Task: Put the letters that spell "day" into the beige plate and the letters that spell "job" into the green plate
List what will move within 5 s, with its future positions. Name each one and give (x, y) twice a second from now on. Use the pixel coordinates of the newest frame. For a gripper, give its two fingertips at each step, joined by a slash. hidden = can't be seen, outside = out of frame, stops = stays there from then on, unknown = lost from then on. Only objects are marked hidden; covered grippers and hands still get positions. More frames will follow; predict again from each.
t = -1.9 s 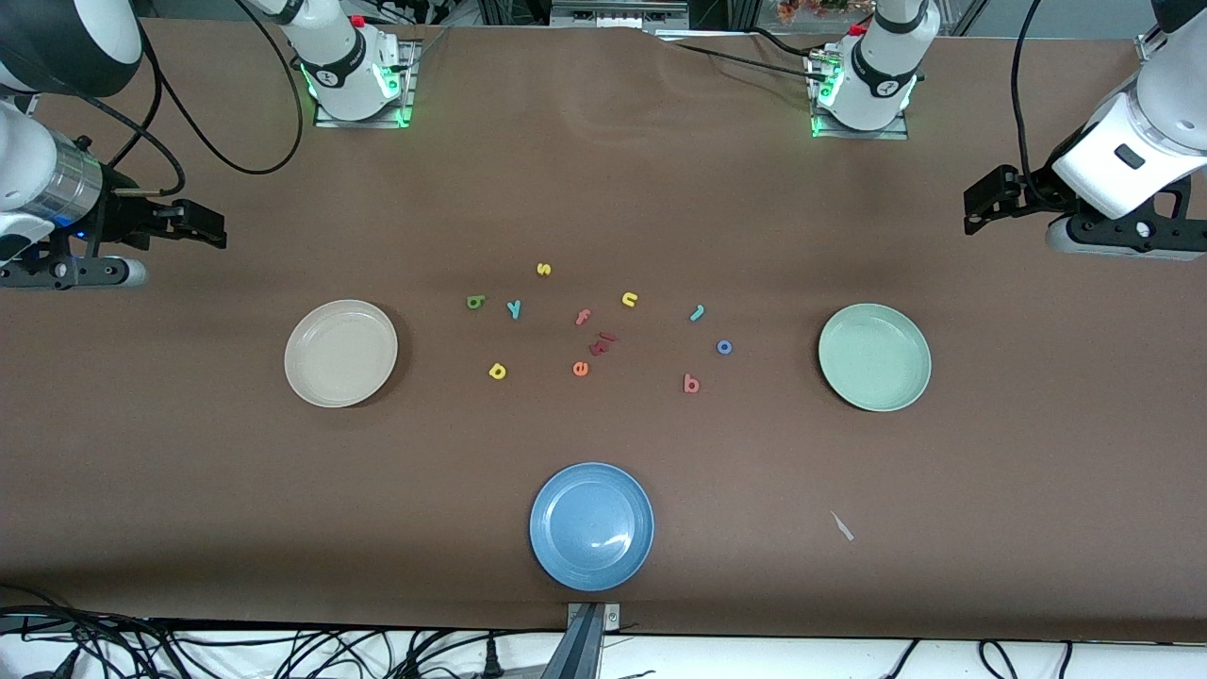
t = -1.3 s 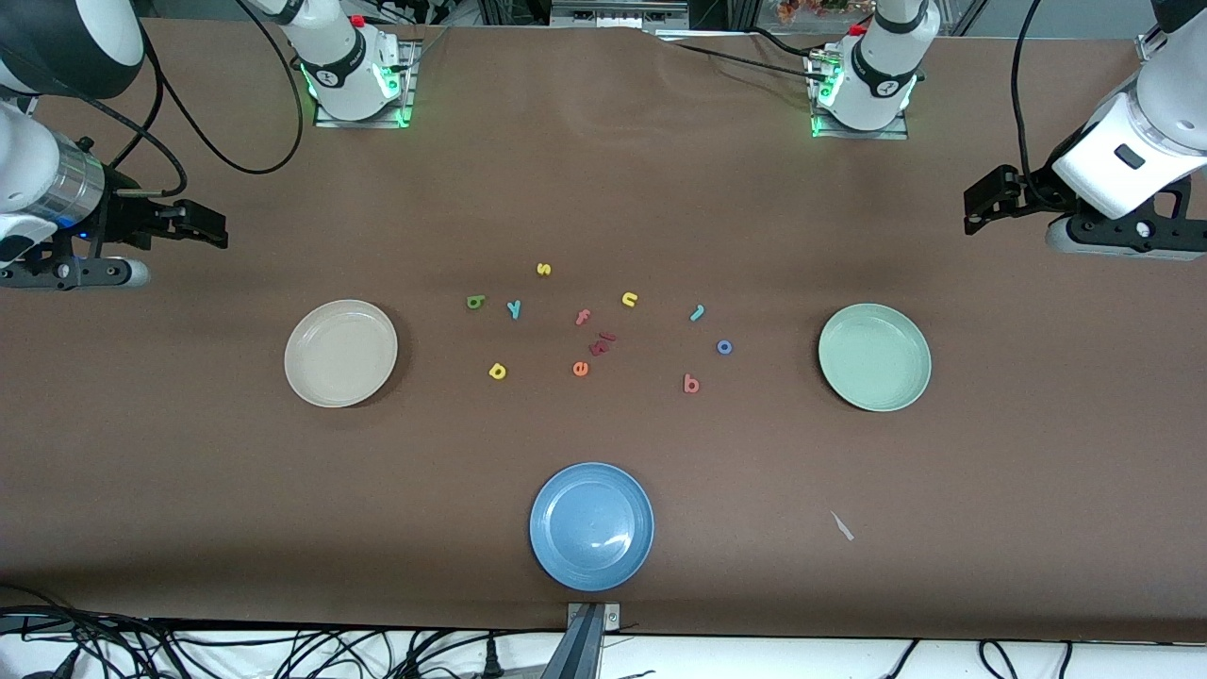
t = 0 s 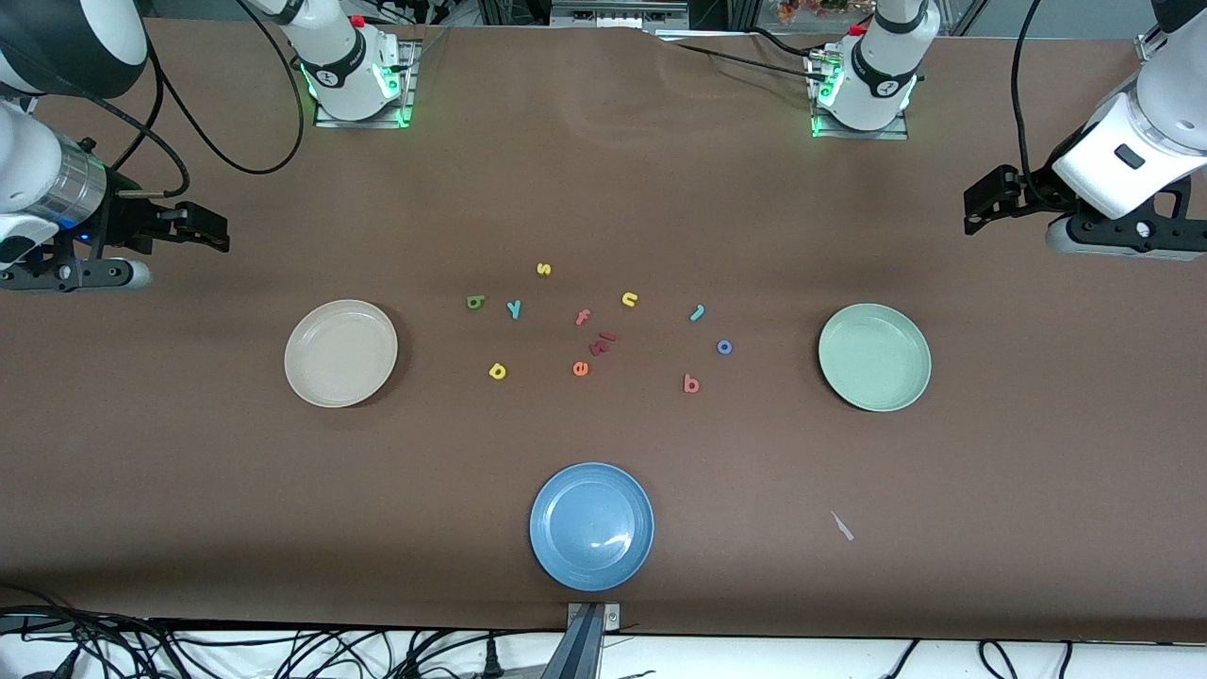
robot's left gripper: (968, 227)/(1045, 233) (966, 227)/(1043, 233) (957, 216)/(1034, 223) (946, 212)/(1022, 220) (943, 216)/(1018, 224) (942, 216)/(1017, 224) (929, 219)/(1003, 229) (869, 262)/(935, 275) (818, 302)/(878, 317) (765, 322)/(820, 335) (721, 350)/(771, 354)
robot's right gripper: (155, 248)/(224, 246) (192, 255)/(261, 248) (282, 261)/(347, 256) (380, 279)/(438, 278) (421, 294)/(470, 296) (455, 287)/(501, 288) (453, 291)/(499, 291) (454, 298)/(498, 294) (463, 302)/(486, 299) (467, 301)/(485, 299) (434, 314)/(453, 311)

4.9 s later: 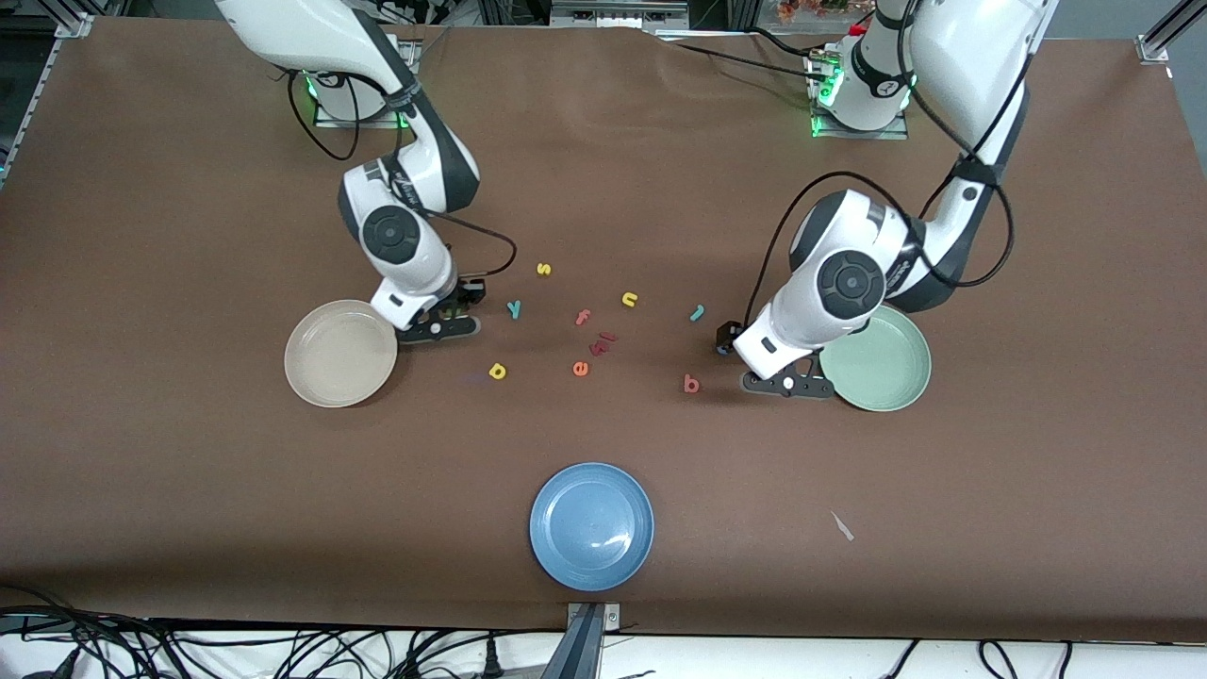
blue letter o: (724, 347) hidden hidden hidden hidden hidden hidden hidden hidden (869, 349) (869, 349)
robot's left gripper: (727, 346)/(779, 352) (710, 352)/(748, 354) (709, 346)/(742, 347) (711, 344)/(740, 344) (718, 346)/(732, 346) (761, 357)/(775, 358) (844, 358)/(859, 362) (870, 346)/(884, 350) (858, 341)/(885, 350) (809, 332)/(858, 351) (713, 289)/(758, 305)
robot's right gripper: (444, 309)/(463, 306) (363, 338)/(383, 333) (329, 348)/(361, 339) (348, 346)/(398, 336) (424, 325)/(473, 328) (480, 308)/(527, 316) (489, 300)/(534, 307) (498, 304)/(528, 309) (506, 308)/(518, 310) (478, 316)/(492, 318) (407, 328)/(421, 327)

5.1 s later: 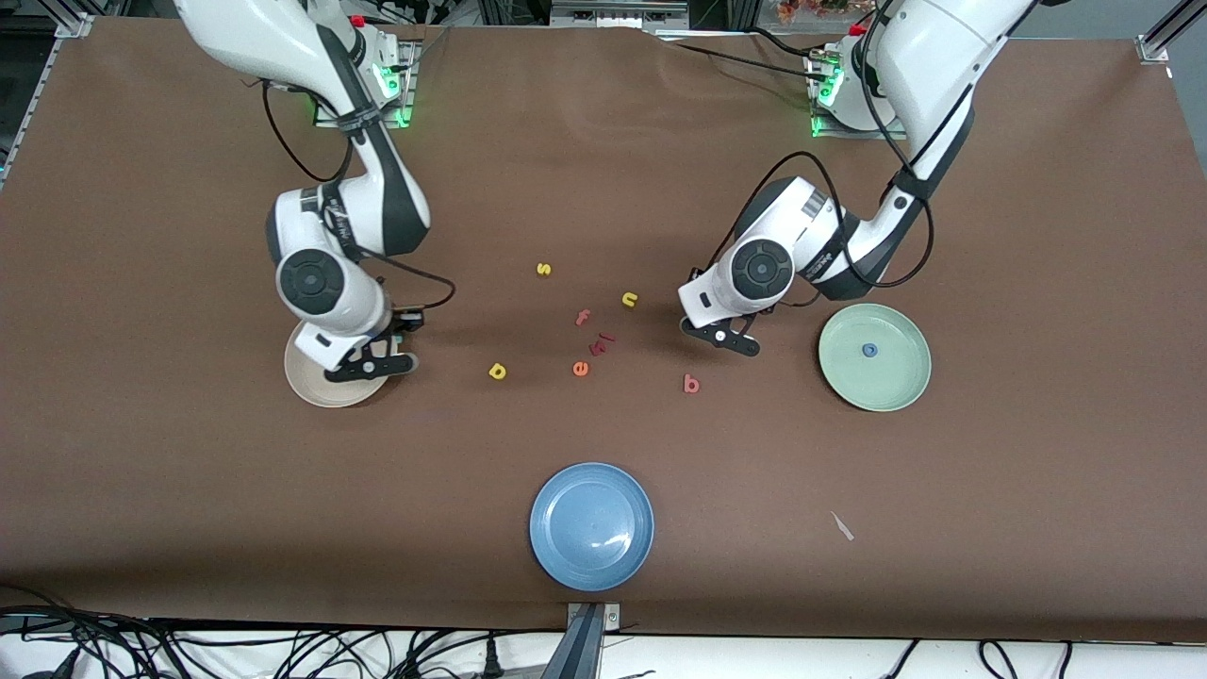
yellow letter a: (498, 372) (498, 372) (498, 372) (498, 372) (498, 372) (498, 372) (498, 372) (498, 372) (498, 372) (498, 375) (433, 355)
robot's left gripper: (702, 288)/(743, 303) (697, 308)/(726, 321) (692, 308)/(719, 322) (687, 308)/(715, 322) (688, 305)/(703, 313) (693, 308)/(700, 311) (737, 317)/(745, 320) (840, 339)/(848, 344) (888, 339)/(895, 344) (861, 341)/(867, 346) (841, 344)/(865, 362)
robot's right gripper: (384, 333)/(398, 331) (348, 337)/(376, 333) (366, 338)/(417, 333) (416, 339)/(466, 345) (462, 348)/(505, 367) (477, 351)/(518, 374) (479, 353)/(516, 373) (488, 360)/(509, 372) (492, 363)/(504, 370) (496, 365)/(509, 371) (431, 355)/(446, 357)

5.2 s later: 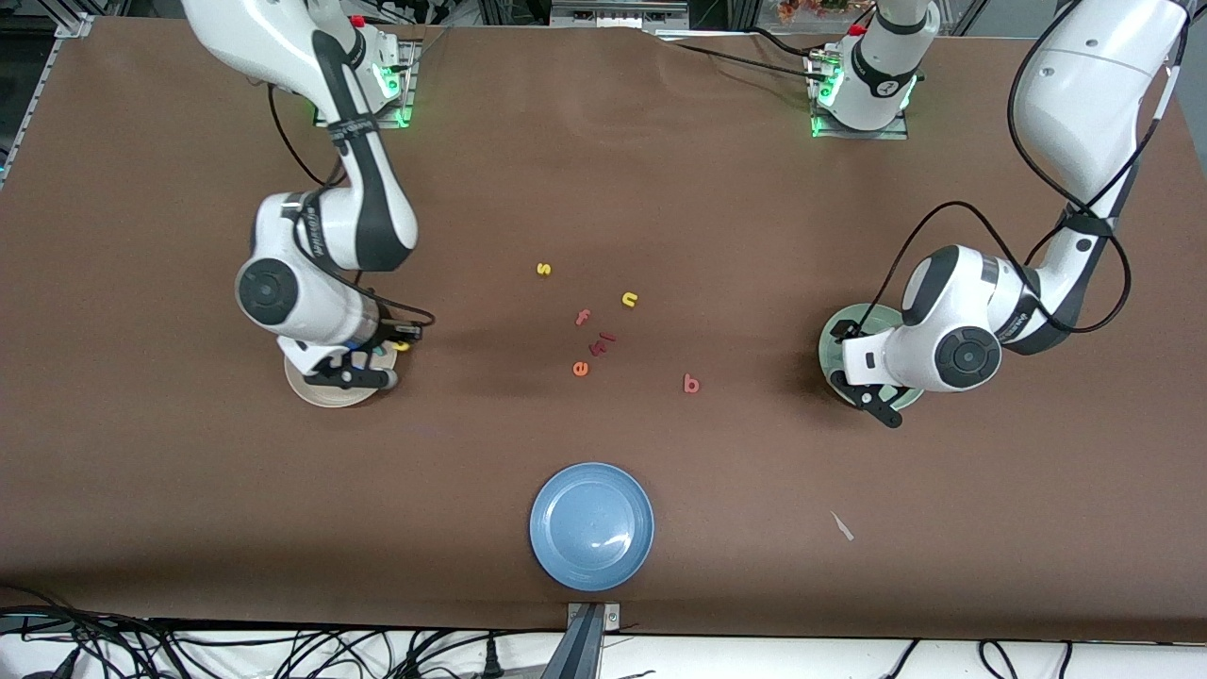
yellow letter a: (402, 345) (362, 347) stops
red letter b: (690, 383) (690, 383) hidden hidden hidden hidden hidden hidden hidden hidden (864, 328)
robot's left gripper: (840, 339)/(877, 367) (759, 326)/(809, 345) (669, 338)/(719, 352) (671, 366)/(709, 380) (677, 378)/(709, 389) (675, 378)/(701, 388) (702, 382)/(717, 387) (811, 361)/(825, 370) (854, 343)/(868, 350) (857, 320)/(876, 331) (869, 325)/(918, 351)
robot's right gripper: (397, 338)/(411, 339) (339, 333)/(358, 331) (322, 336)/(375, 332) (303, 294)/(365, 294) (234, 273)/(302, 273) (155, 227)/(228, 230) (157, 224)/(226, 228) (161, 225)/(230, 228) (160, 231)/(229, 236) stops

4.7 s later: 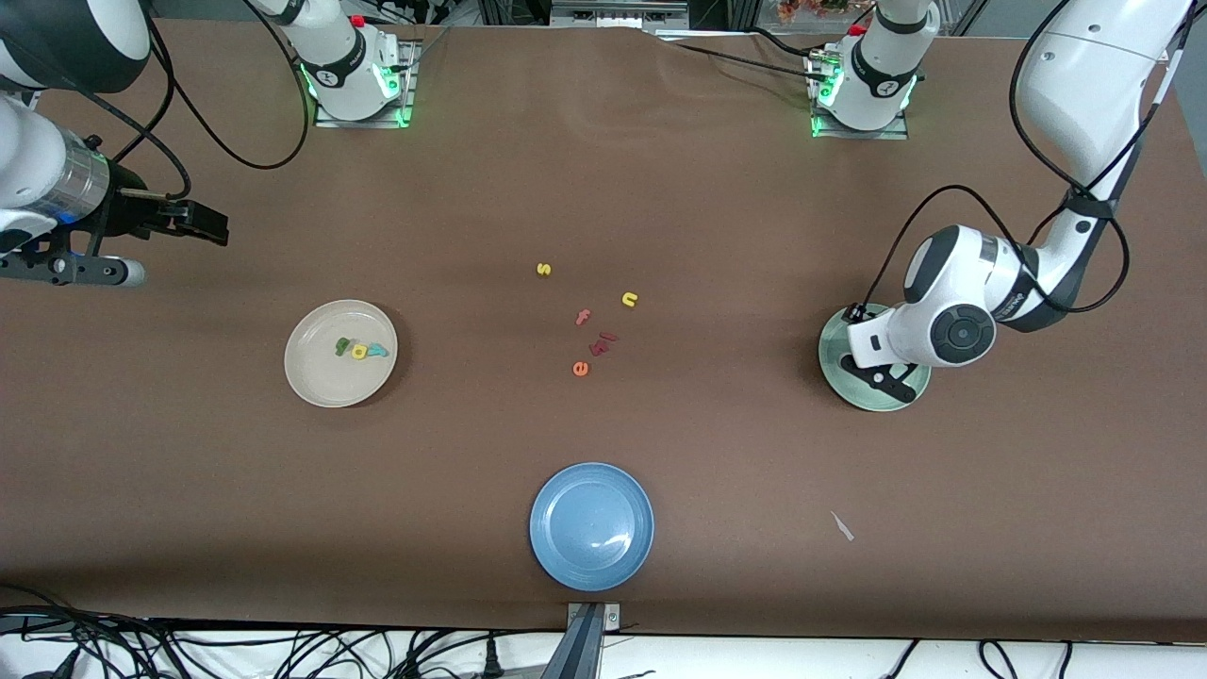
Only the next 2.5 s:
robot's left gripper: (853, 321)/(886, 339) (893, 319)/(949, 346) (947, 326)/(1013, 351) (973, 279)/(1052, 292) (970, 237)/(1045, 245) (971, 241)/(1045, 247)

